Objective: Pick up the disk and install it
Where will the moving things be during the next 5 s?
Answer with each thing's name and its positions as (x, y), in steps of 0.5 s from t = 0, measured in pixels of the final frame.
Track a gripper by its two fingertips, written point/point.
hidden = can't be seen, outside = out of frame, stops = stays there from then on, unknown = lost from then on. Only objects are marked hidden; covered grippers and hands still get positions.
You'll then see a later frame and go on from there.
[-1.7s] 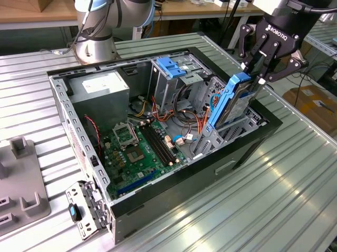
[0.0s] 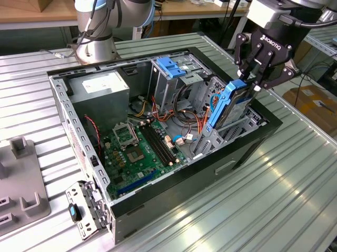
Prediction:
hard disk in blue caddy: (233, 104) (233, 104) (233, 104) (231, 107) (230, 110) (230, 111) (230, 111) (230, 111) (229, 112) (228, 115) (225, 119)
gripper: (240, 87)/(249, 94) (240, 87)/(249, 94) (240, 87)/(248, 95) (239, 90)/(247, 97) (236, 93)/(244, 101) (236, 94)/(244, 102) (236, 95)/(244, 102) (236, 95)/(244, 102) (235, 96)/(243, 103) (233, 100)/(241, 107) (231, 103)/(238, 110)

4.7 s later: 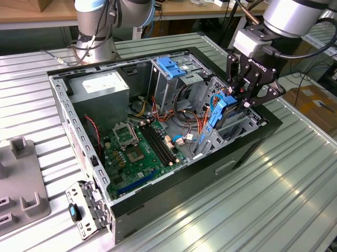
hard disk in blue caddy: (227, 117) (224, 121) (222, 125) (220, 129) stops
gripper: (232, 101)/(240, 108) (230, 105)/(237, 112) (229, 106)/(236, 114) (229, 106)/(236, 114) (228, 105)/(238, 115) (228, 105)/(237, 115) (228, 105)/(237, 115) (228, 105)/(237, 115) (229, 102)/(239, 112) (229, 100)/(239, 109) (227, 96)/(237, 105)

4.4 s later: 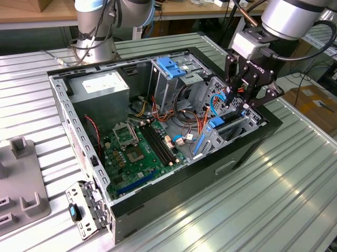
gripper: (229, 101)/(239, 110) (227, 97)/(237, 106) (228, 95)/(237, 104) (227, 96)/(236, 105) (226, 97)/(235, 106) (228, 99)/(234, 105) (230, 101)/(231, 103) (230, 101)/(231, 103) (230, 102)/(232, 104) (230, 103)/(232, 105) (230, 107)/(232, 108)

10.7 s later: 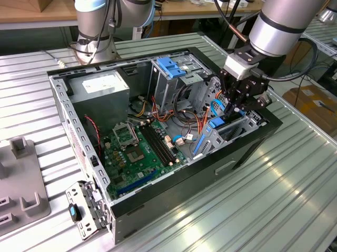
gripper: (229, 111)/(231, 113) (227, 109)/(233, 115) (227, 108)/(234, 115) (228, 105)/(236, 112) (230, 102)/(238, 109) stops

